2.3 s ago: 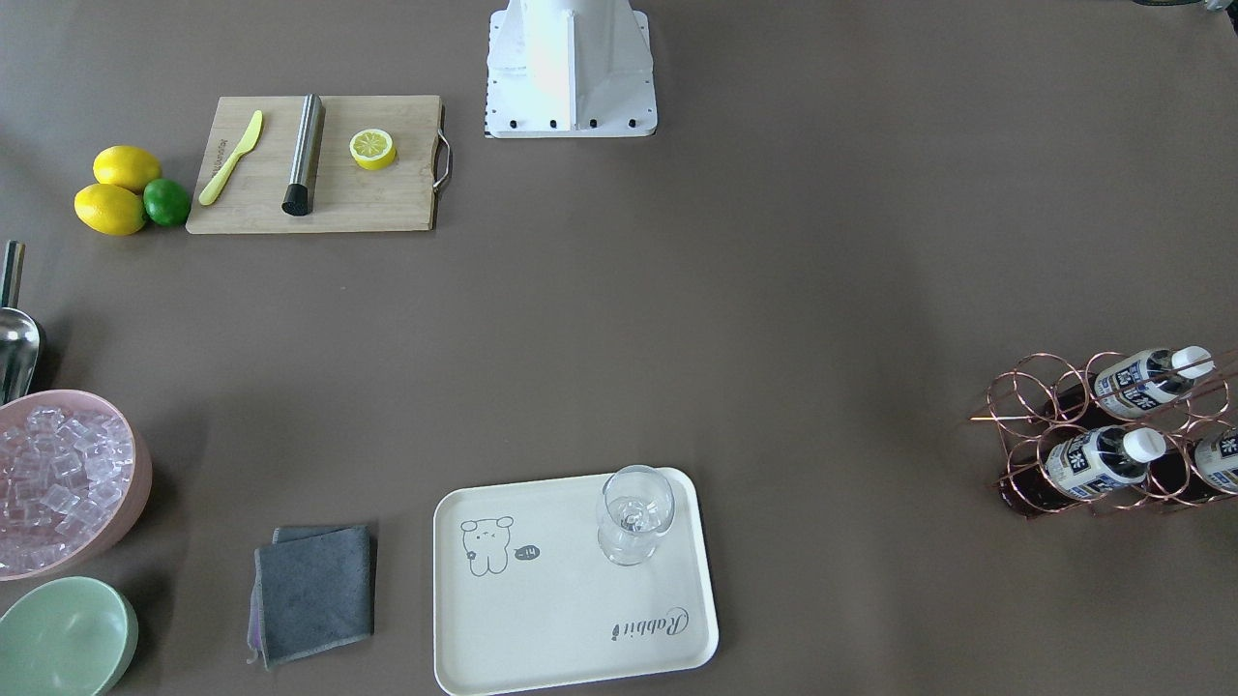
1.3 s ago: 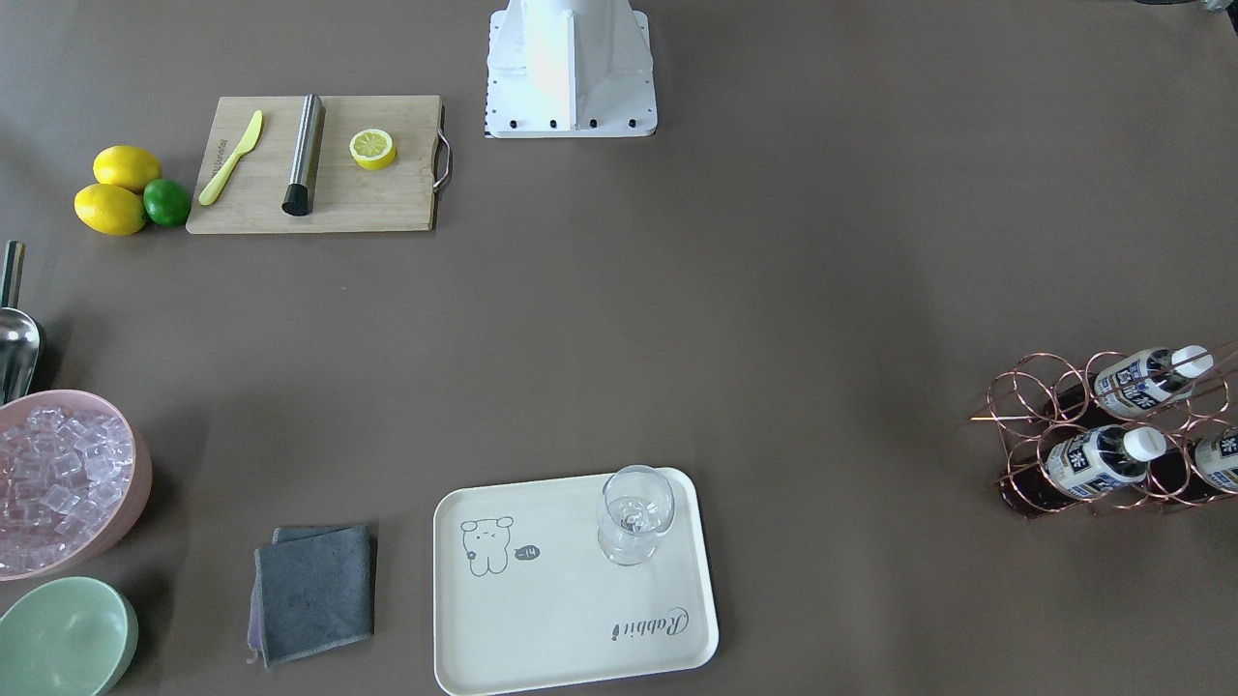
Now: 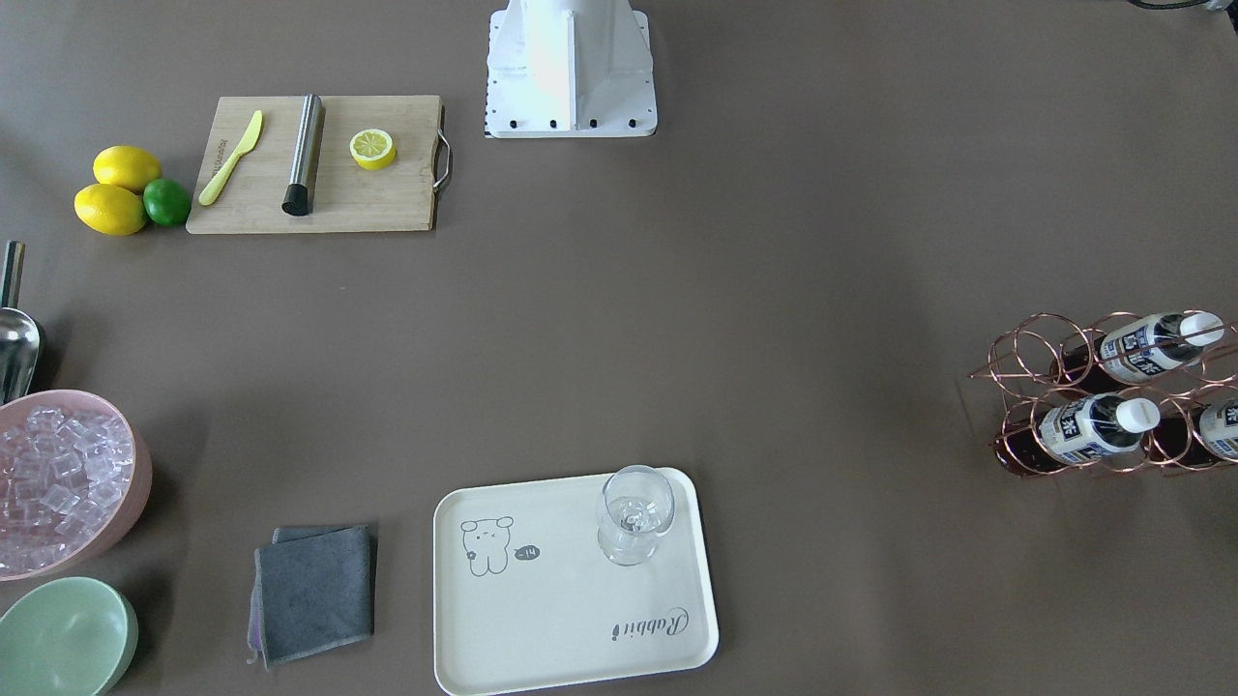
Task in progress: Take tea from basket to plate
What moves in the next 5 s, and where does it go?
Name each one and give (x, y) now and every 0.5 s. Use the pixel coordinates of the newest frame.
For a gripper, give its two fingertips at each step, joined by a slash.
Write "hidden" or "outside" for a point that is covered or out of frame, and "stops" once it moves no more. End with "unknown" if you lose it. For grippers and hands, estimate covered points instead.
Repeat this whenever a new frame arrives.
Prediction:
copper wire basket: (1124, 391) (1057, 368) (990, 345) (914, 317) (837, 287) (761, 262) (686, 237) (613, 213) (617, 216) stops
tea bottle with white cap: (1074, 435) (1002, 412) (931, 388) (856, 360) (781, 331) (703, 303) (624, 276) (549, 249) stops
tea bottle with white cap: (1135, 352) (1068, 328) (1000, 305) (922, 271) (843, 236) (766, 217) (689, 197) (615, 178) (618, 183) stops
tea bottle with white cap: (1221, 431) (1158, 409) (1096, 386) (1020, 348) (941, 308) (859, 284) (776, 261) (696, 238) (698, 243) stops
robot's left gripper: outside outside/(1236, 294) (1150, 287)/(1137, 267) (1051, 231)/(1038, 212) (941, 183)/(929, 165) (812, 142)/(802, 127) (705, 122)/(698, 107) (635, 133)/(631, 118) (634, 142)/(630, 126) stops
robot's right gripper: outside outside outside outside outside (20, 371)/outside (209, 357)/(125, 408) (376, 318)/(303, 371) (435, 282)/(360, 345) (502, 217)/(429, 276) (539, 203)/(471, 256)

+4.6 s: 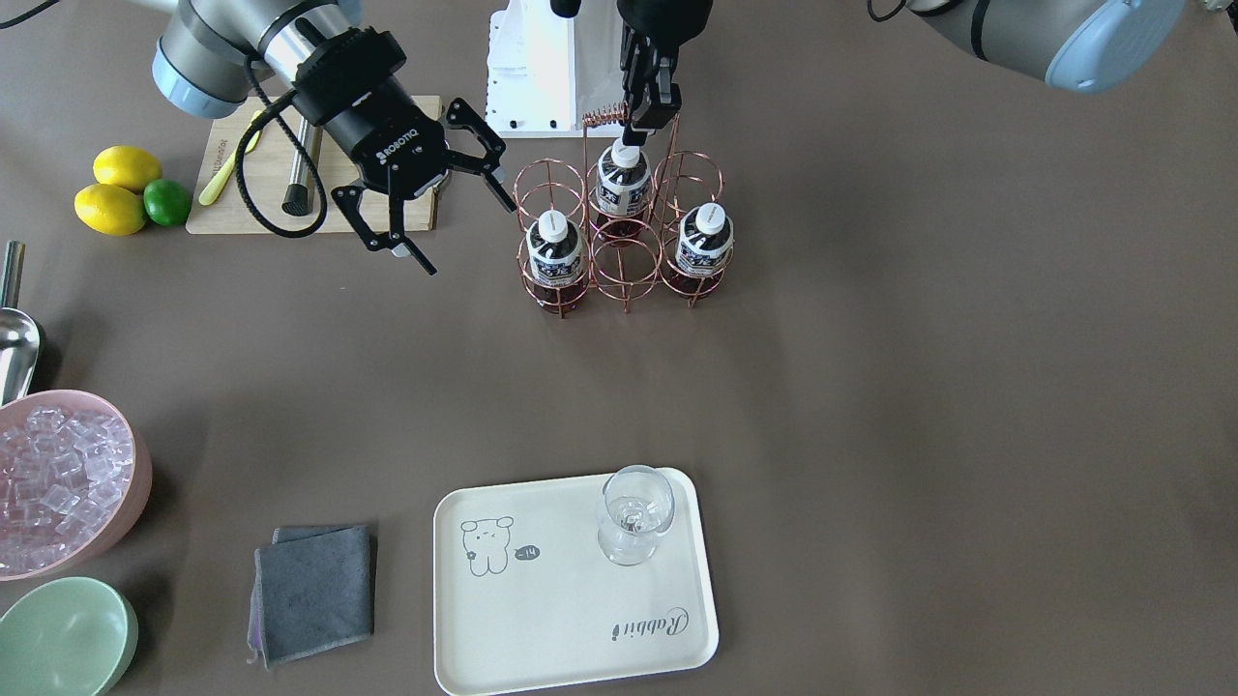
robot's right gripper: (510, 214)/(437, 272) (542, 202)/(473, 255) (561, 192)/(495, 243) (572, 189)/(508, 237) (577, 191)/(514, 237) (580, 203)/(521, 245) (568, 225)/(526, 254) (565, 233)/(527, 258) (568, 238)/(540, 257) (568, 240)/(545, 256) (571, 206)/(547, 223)

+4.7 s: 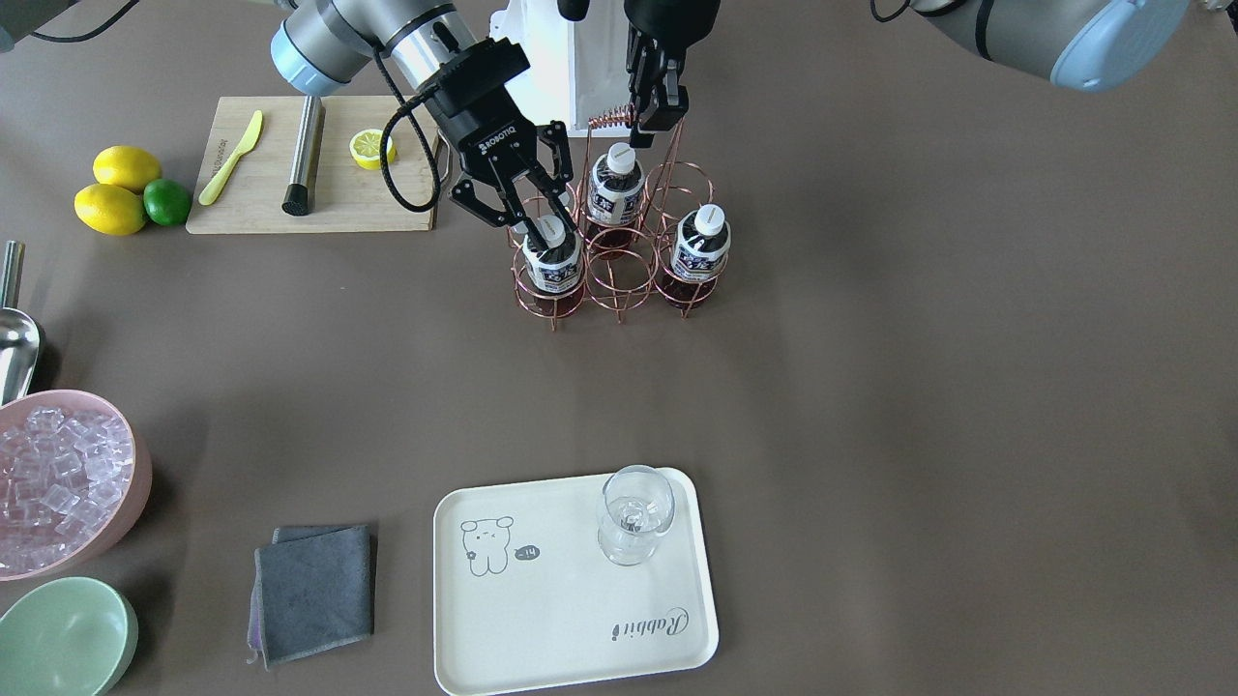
copper wire basket: (619, 226) (617, 226) (616, 228) (615, 230) (613, 232) (622, 248) (642, 266) (749, 291) (856, 315) (959, 342) (1040, 378)
tea bottle with white cap: (553, 261) (553, 234) (511, 264) (466, 298) (421, 332) (420, 457) (423, 570) (452, 567) (481, 563) (505, 561) (503, 563)
tea bottle with white cap: (615, 193) (617, 192) (615, 193) (613, 195) (611, 197) (625, 213) (650, 230) (760, 251) (870, 271) (975, 295) (1059, 334)
tea bottle with white cap: (698, 251) (698, 253) (698, 253) (697, 252) (696, 251) (711, 273) (736, 294) (853, 315) (970, 336) (1080, 361) (1157, 403)
robot's left gripper: (641, 149)/(637, 133) (641, 149)/(637, 133) (640, 148)/(637, 133) (641, 149)/(637, 133) (641, 149)/(638, 133) (655, 155)/(651, 140) (685, 163)/(680, 147) (812, 191)/(805, 173) (989, 219)/(978, 201) (1133, 236)/(1116, 217) (1233, 290)/(1217, 270)
robot's right gripper: (570, 232)/(547, 248) (571, 197)/(547, 214) (549, 197)/(521, 217) (505, 199)/(472, 222) (419, 290)/(380, 315) (386, 457)/(345, 482) (423, 565)/(383, 589) (501, 561)/(465, 581) (511, 567)/(476, 585) (531, 560)/(498, 577) (545, 549)/(484, 581)

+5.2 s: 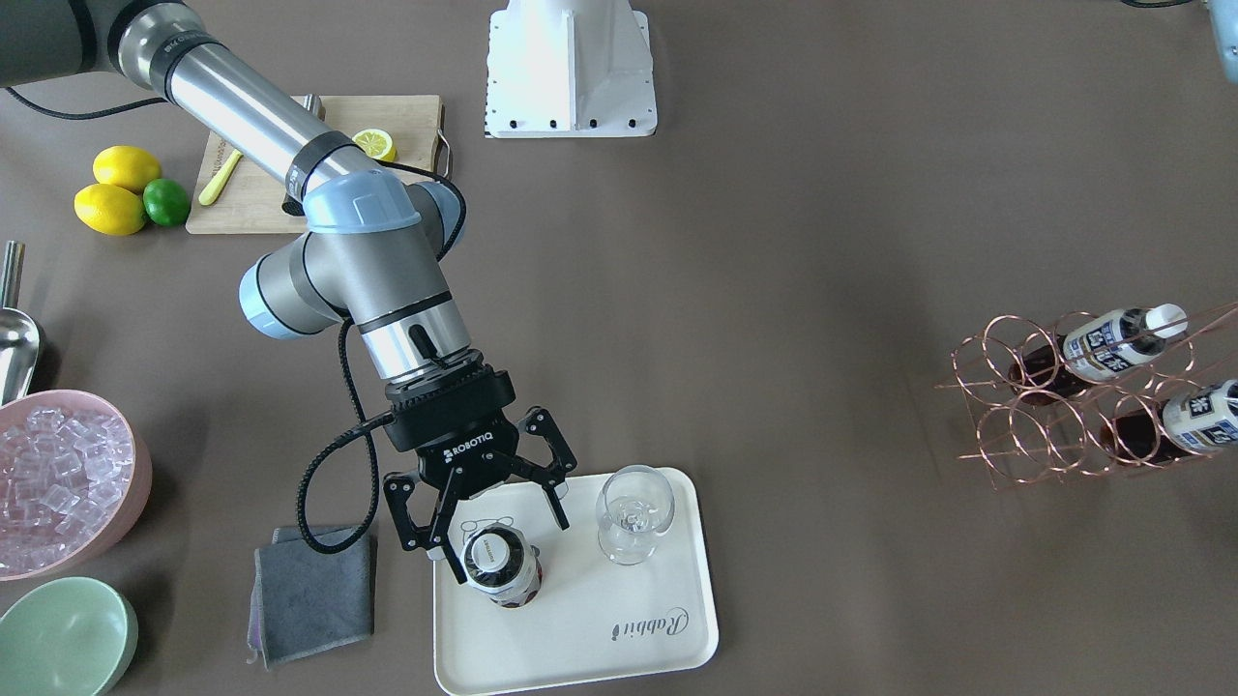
copper wire basket: (1076, 394) (1099, 406) (1123, 418) (1136, 421) (1127, 407) (1117, 394) (1124, 420) (1120, 424) (1113, 422) (1108, 419) (1104, 417)
tea bottle with white cap: (1097, 352) (1123, 366) (1149, 381) (1164, 386) (1155, 370) (1146, 355) (1148, 378) (1141, 381) (1132, 378) (1127, 375) (1122, 373)
tea bottle with white cap: (1192, 421) (1207, 440) (1223, 458) (1232, 464) (1226, 448) (1219, 431) (1230, 454) (1228, 454) (1224, 448) (1219, 445) (1214, 443)
robot's right gripper: (559, 531)/(470, 577) (506, 526)/(405, 582) (269, 479)/(157, 516) (8, 409)/outside outside outside outside stops

